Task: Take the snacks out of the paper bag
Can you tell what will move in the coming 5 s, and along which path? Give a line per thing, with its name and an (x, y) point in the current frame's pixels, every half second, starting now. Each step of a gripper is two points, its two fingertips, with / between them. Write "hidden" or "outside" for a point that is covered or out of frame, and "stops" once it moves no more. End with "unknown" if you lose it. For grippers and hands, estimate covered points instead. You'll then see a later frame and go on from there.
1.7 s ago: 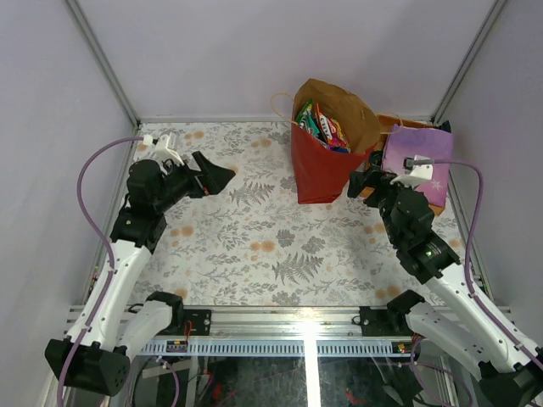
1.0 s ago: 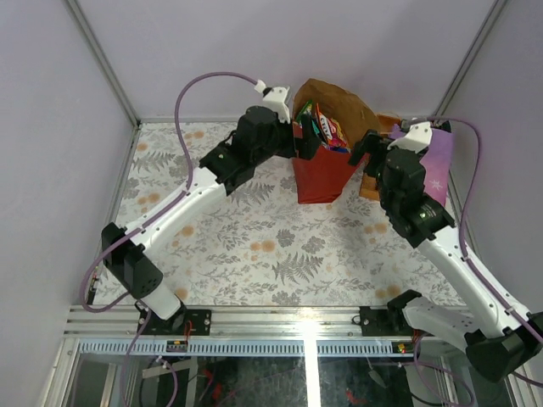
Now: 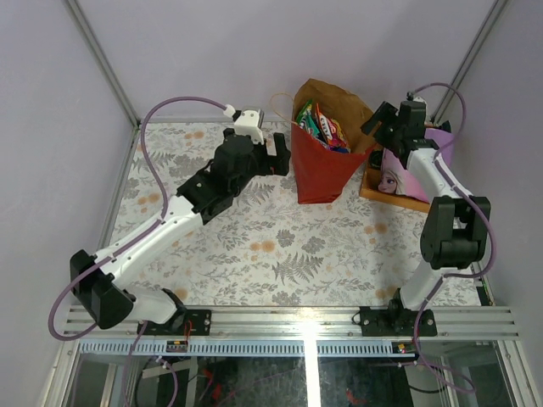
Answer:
red paper bag: (332, 138) (325, 136) (317, 135) (303, 157) (291, 171) stops
orange candy packet: (331, 131) (323, 128) (314, 125) (280, 157) (250, 208) (247, 213) (247, 213) (247, 213) (247, 213) (247, 213) (242, 213)
teal snack packet: (311, 128) (301, 134) (291, 141) (283, 180) (278, 192) stops
purple and pink candy packet: hidden hidden hidden (295, 172) (274, 175) stops
dark purple snack packet: hidden hidden (331, 136) (306, 164) (296, 191) stops
green candy packet: (305, 116) (294, 120) (283, 124) hidden hidden (255, 167) stops
robot's left gripper: (259, 148)/(290, 151) (250, 152)/(279, 152) (239, 153)/(268, 151) (247, 165)/(274, 162) (245, 182)/(271, 180) (234, 215)/(258, 211) (228, 213)/(253, 208) (225, 213)/(250, 208) (224, 219)/(249, 212) (217, 225)/(233, 215) (228, 221)/(230, 219)
robot's right gripper: (362, 126)/(379, 138) (362, 125)/(362, 125) (349, 98)/(349, 98) (300, 131)/(302, 129) (295, 160)/(313, 136) (295, 168)/(315, 150) (306, 171)/(329, 155) (305, 174)/(327, 160) (304, 177)/(326, 164) (304, 179)/(325, 166) (304, 181)/(325, 169)

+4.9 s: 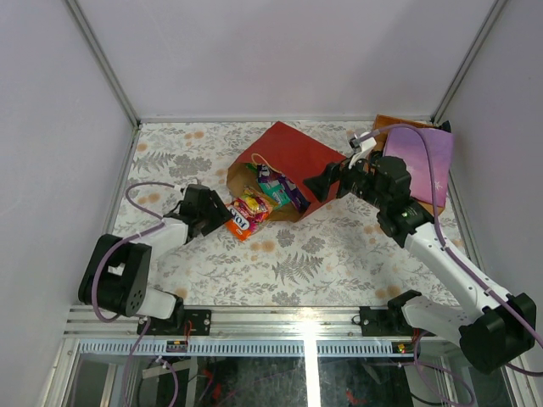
orange candy packet: (247, 213) (227, 212) (209, 211) (194, 205) (178, 166) (174, 159) (170, 153) stops
robot's left gripper: (222, 225)/(234, 217) (226, 216)/(226, 216) (182, 214)/(182, 214) (169, 212)/(169, 212) (153, 175)/(153, 175) (151, 166)/(141, 144) (151, 172)/(150, 146) (190, 175)/(204, 152) (205, 198)/(222, 178) (211, 221)/(229, 203) (216, 227)/(234, 210)
robot's right gripper: (303, 180)/(325, 168) (303, 182)/(325, 170) (303, 184)/(324, 172) (301, 187)/(321, 176) (302, 187)/(322, 175) (301, 189)/(321, 177) (298, 191)/(317, 179) (296, 193)/(314, 183) (281, 194)/(304, 179) (275, 195)/(296, 174) (291, 177)/(294, 173)

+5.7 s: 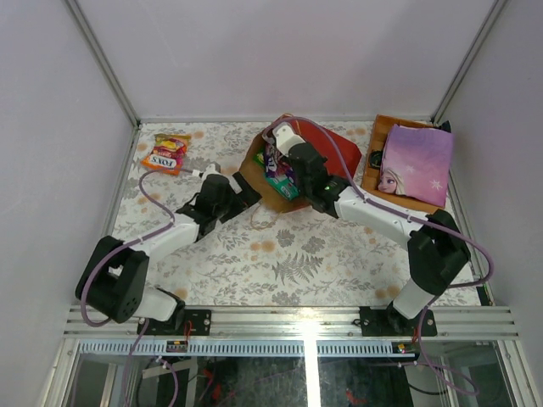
red paper bag: (298, 165) (304, 158) (308, 155) (313, 153) (311, 154) (312, 154) (312, 154) (311, 158) stops
teal snack packet: (283, 184) (287, 181) (289, 178) (292, 174) (292, 174) (294, 176) (295, 176) (293, 180) (288, 182) (280, 181) (256, 177)
purple and pink candy packet: (277, 163) (280, 155) (284, 150) (290, 149) (290, 150) (290, 151) (289, 154) (288, 158) (287, 159) (286, 160) (286, 163)
green candy packet: (264, 160) (266, 156) hidden hidden (277, 150) (277, 150) (277, 151) (276, 154) (275, 155) (274, 155) hidden
robot's left gripper: (242, 209)/(263, 197) (255, 187)/(275, 178) (260, 167)/(276, 163) (262, 161)/(278, 157) (269, 192)/(277, 188) (286, 183)/(293, 179) (286, 181)/(293, 176) (288, 181)/(288, 181) (284, 173)/(284, 173) (285, 171)/(285, 171) (265, 173)/(265, 173)
robot's right gripper: (310, 147)/(310, 147) (305, 144)/(305, 144) (316, 141)/(316, 141) (322, 147)/(322, 147) (321, 149)/(321, 149) (320, 153)/(320, 153) stops

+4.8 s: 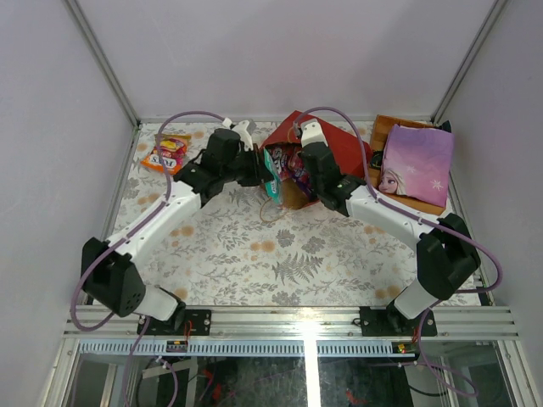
teal snack packet: (272, 176) (229, 179) (182, 193) (189, 188) (201, 166) (202, 163) (201, 167) (199, 168) (197, 161) (196, 156) (195, 153)
robot's left gripper: (275, 176)/(275, 176) (233, 177)/(233, 177) (178, 175)/(178, 175) (184, 172)/(184, 172) (195, 148)/(195, 148) (193, 123)/(193, 123) (198, 172)/(198, 172) (188, 187)/(188, 187) (189, 179)/(189, 179) (188, 170)/(188, 170) (201, 171)/(189, 149)
robot's right gripper: (322, 155)/(322, 155) (322, 157)/(322, 157) (321, 158)/(321, 158) (320, 160)/(320, 160) (319, 162)/(319, 162) (318, 163)/(318, 163) (317, 166)/(317, 166) (316, 167)/(316, 167) (315, 171)/(315, 171) stops

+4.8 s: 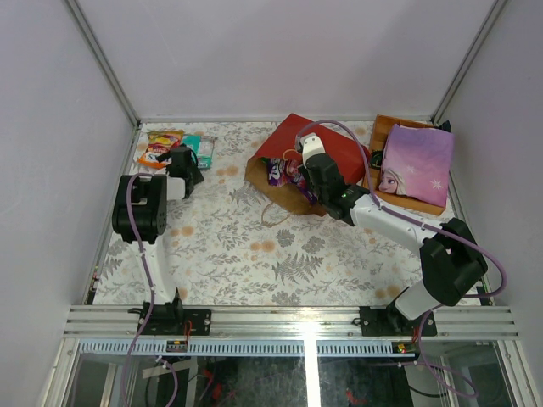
red paper bag: (306, 165) (308, 167) (310, 170) (311, 171) (311, 172) (311, 172) (311, 173) (310, 173) (308, 174) stops
purple and pink candy packet: (284, 171) (285, 174) (286, 176) (286, 177) (286, 178) (286, 178) (285, 179) (281, 184) (257, 195) (216, 202) (175, 209)
green candy packet: (271, 162) (272, 165) (273, 168) (273, 170) hidden hidden hidden (279, 170) stops
robot's left gripper: (196, 168)/(184, 147) (198, 180)/(192, 155) (233, 192)/(245, 178) (273, 213)/(287, 210) (267, 196)/(277, 195) (261, 187)/(272, 184) (272, 183)/(276, 182) (272, 186)/(272, 186) (257, 204)/(257, 204) (183, 205)/(183, 205) (155, 225)/(155, 225)

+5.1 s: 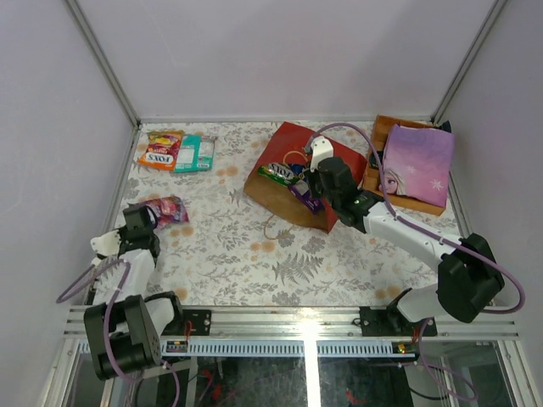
purple and pink candy packet: (164, 211) (159, 212) (154, 213) (145, 221) (149, 217) (152, 200) (152, 196) (149, 195) (143, 193) stops
robot's left gripper: (141, 225)/(141, 225) (140, 239)/(131, 225) (158, 235)/(160, 207) (176, 224)/(196, 206) (159, 206)/(176, 193) (159, 204)/(170, 198) (161, 204)/(168, 201) (162, 199)/(162, 199) (156, 179)/(156, 179) (155, 180)/(170, 170) (250, 233)/(267, 225)

